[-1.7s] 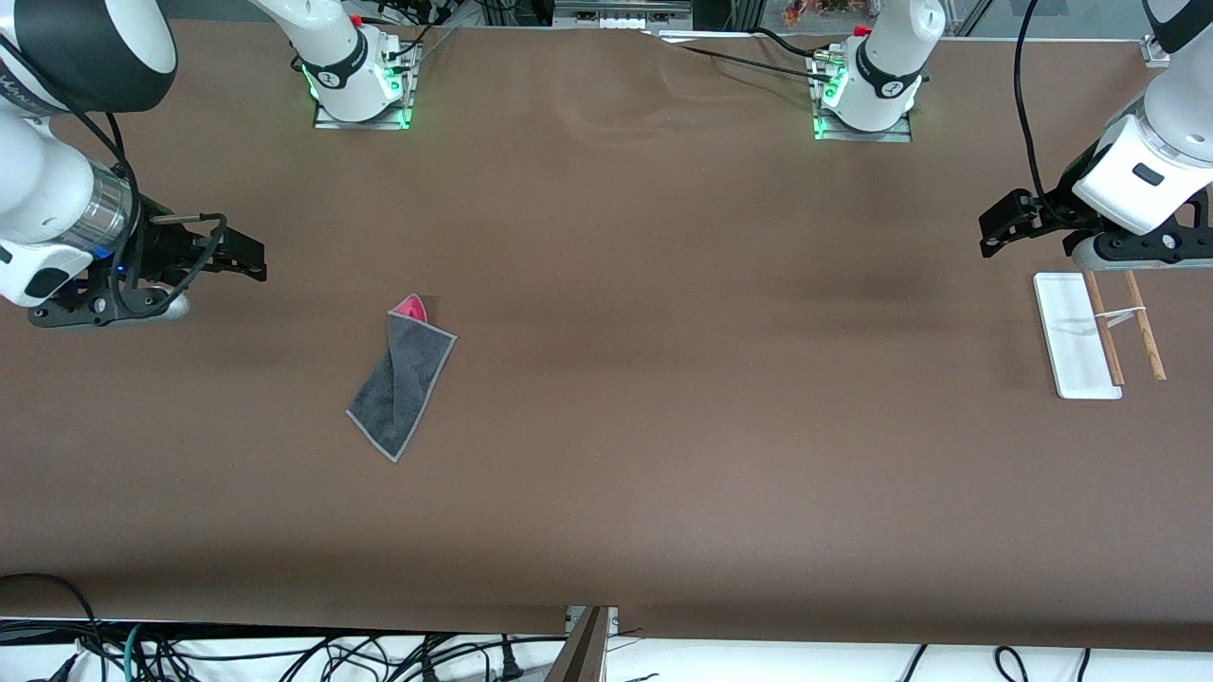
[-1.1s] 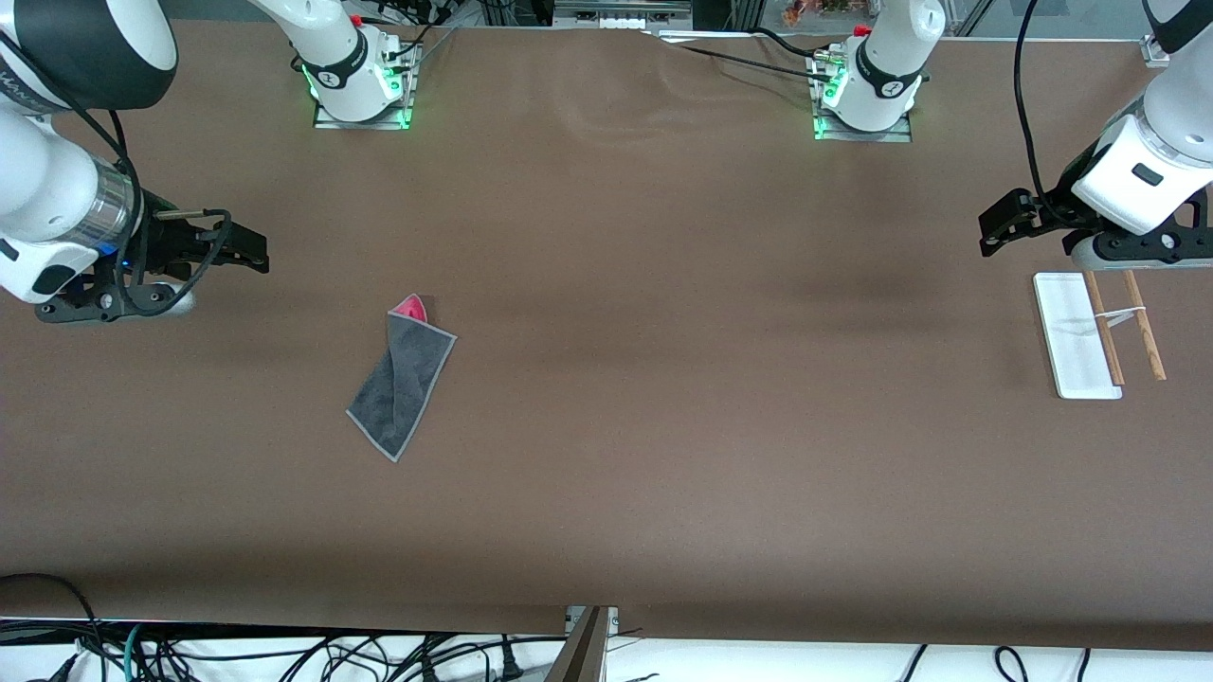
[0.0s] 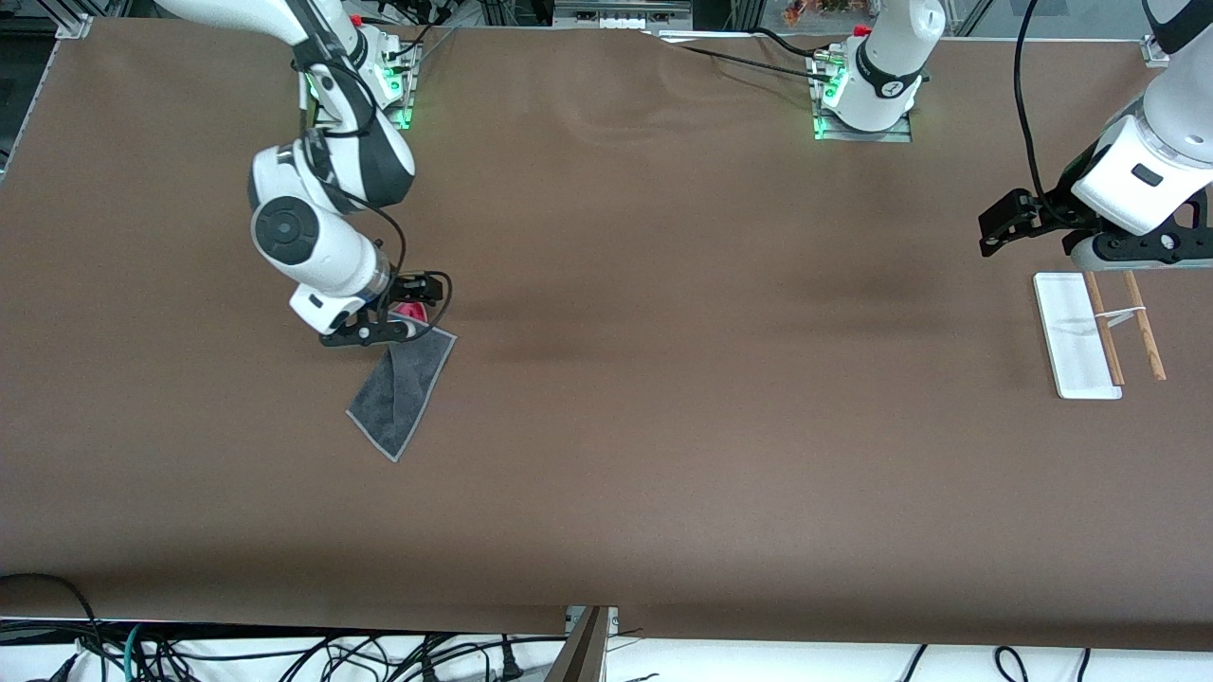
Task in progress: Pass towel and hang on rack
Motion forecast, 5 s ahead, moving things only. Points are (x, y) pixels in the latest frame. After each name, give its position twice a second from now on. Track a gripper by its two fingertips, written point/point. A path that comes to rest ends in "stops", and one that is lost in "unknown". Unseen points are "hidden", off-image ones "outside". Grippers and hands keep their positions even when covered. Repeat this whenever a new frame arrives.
grey and pink towel: (402, 379) (402, 379) (402, 379) (402, 379) (410, 374) (435, 342) (534, 286) (638, 259) (706, 241) (728, 233) (735, 239)
robot's left gripper: (986, 248)/(1061, 246) (986, 248)/(1061, 246) (986, 248)/(1061, 246) (986, 248)/(1061, 246) (986, 248)/(1061, 246) (985, 248)/(1060, 246) (988, 247)/(1064, 245) (1011, 252)/(1087, 247) (956, 247)/(1022, 253) (891, 230)/(932, 273) (851, 247)/(862, 306)
robot's right gripper: (380, 306)/(431, 301) (397, 300)/(445, 295) (407, 297)/(440, 294) (424, 297)/(425, 297) (420, 298)/(421, 298) (464, 270)/(464, 270) (546, 229)/(547, 230) (645, 190)/(646, 191) (736, 166)/(736, 166) (750, 168)/(751, 169) (767, 166)/(767, 166)

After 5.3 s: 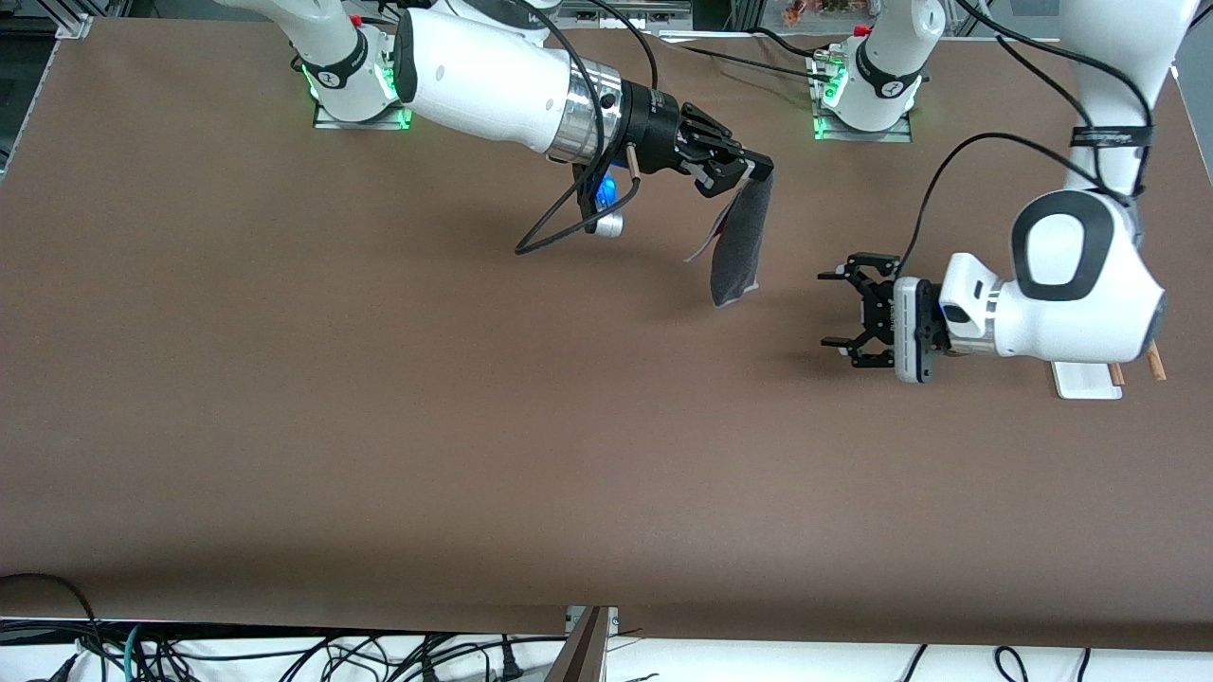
grey and pink towel: (741, 237) (740, 235) (738, 234) (736, 232) (736, 228) (743, 237) (769, 271) (802, 307) (920, 310) (1051, 305) (1111, 283)
robot's left gripper: (823, 278)/(826, 337) (761, 273)/(760, 330) (730, 254)/(726, 312) (722, 247)/(716, 295) (710, 265)/(710, 268) (713, 266)/(713, 268) (728, 268)/(728, 269) (820, 271)/(820, 273) (980, 278)/(980, 280) (1110, 265)/(1111, 267) (1160, 245)/(1161, 246)
robot's right gripper: (769, 170)/(769, 170) (776, 167)/(777, 167) (777, 166)/(777, 167) (777, 166)/(777, 167) (777, 167)/(777, 167) (775, 168)/(777, 171) (737, 172)/(755, 213) (663, 193)/(689, 246) (470, 206)/(510, 244) (237, 215)/(298, 224) (175, 234)/(247, 232)

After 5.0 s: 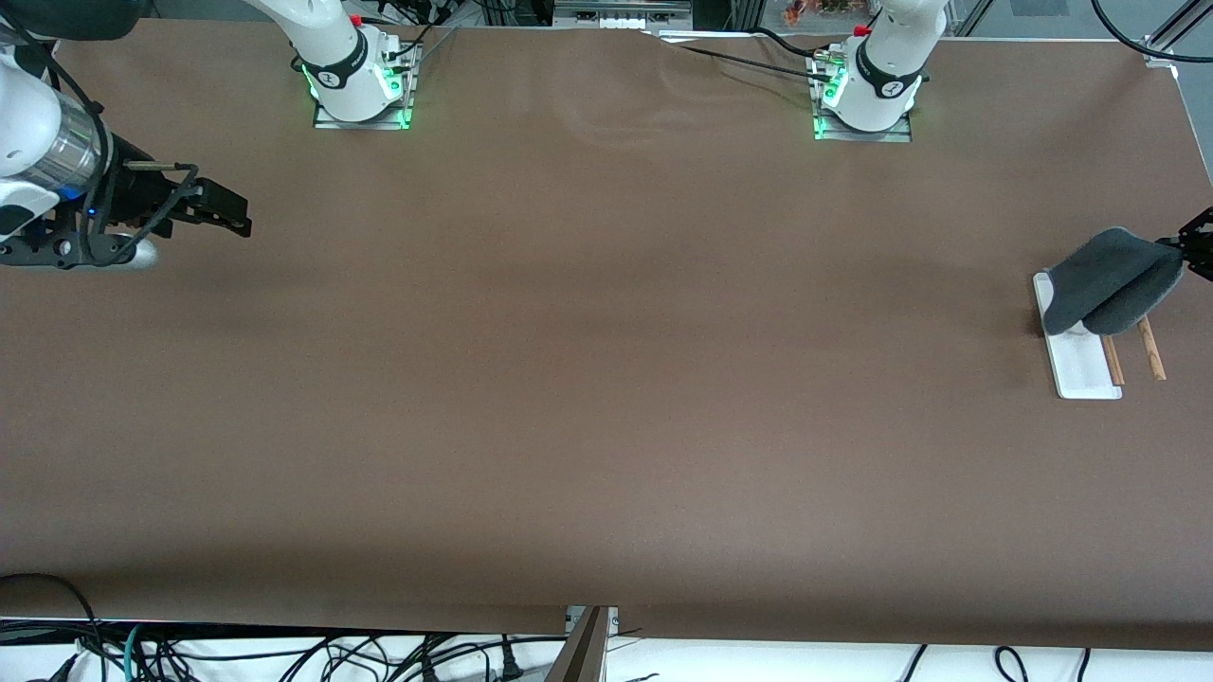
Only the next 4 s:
robot's left gripper: (1158, 245)/(1159, 246) (1205, 265)/(1206, 266) (1193, 282)/(1194, 283) (1176, 290)/(1176, 291) (1171, 291)/(1173, 293) (1168, 279)/(1190, 307) outside outside (1084, 273)/(1154, 298)
robot's right gripper: (175, 232)/(247, 231) (168, 245)/(242, 242) (166, 249)/(240, 247) stops

